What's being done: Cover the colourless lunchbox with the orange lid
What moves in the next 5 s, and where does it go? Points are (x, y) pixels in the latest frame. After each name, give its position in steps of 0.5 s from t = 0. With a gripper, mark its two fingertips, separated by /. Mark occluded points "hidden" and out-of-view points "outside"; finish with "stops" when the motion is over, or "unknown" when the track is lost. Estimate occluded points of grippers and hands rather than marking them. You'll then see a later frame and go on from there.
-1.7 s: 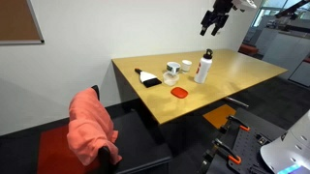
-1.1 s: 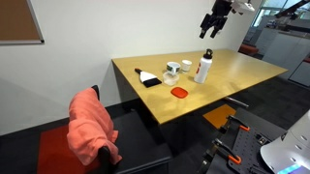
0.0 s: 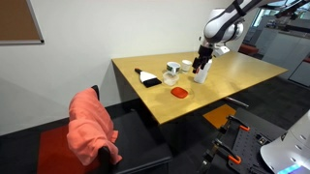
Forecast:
gripper: (201, 69)/(194, 73) (199, 69)/(192, 73) (193, 76)/(187, 81) (191, 81)/(185, 85) (188, 83)/(182, 86) (186, 85)/(183, 87) (185, 85)/(181, 87) (184, 83)/(181, 85) (185, 85)/(182, 87) (184, 87)/(181, 89) (184, 87)/(182, 89)

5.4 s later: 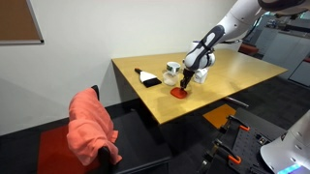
orange lid: (179, 93) (179, 93) (179, 93) (179, 84) (178, 75) (178, 67) (177, 68) (176, 69) (174, 70) (172, 71) (170, 73)
gripper: (185, 88)/(182, 90) (184, 89)/(183, 90) (184, 89)/(183, 89) (185, 82)/(185, 82) (185, 71)/(184, 71) (182, 64)/(182, 65) (181, 65)/(180, 65) (180, 66)/(179, 67) (178, 66)/(178, 66) (176, 68)/(176, 68) (174, 70)/(174, 70)

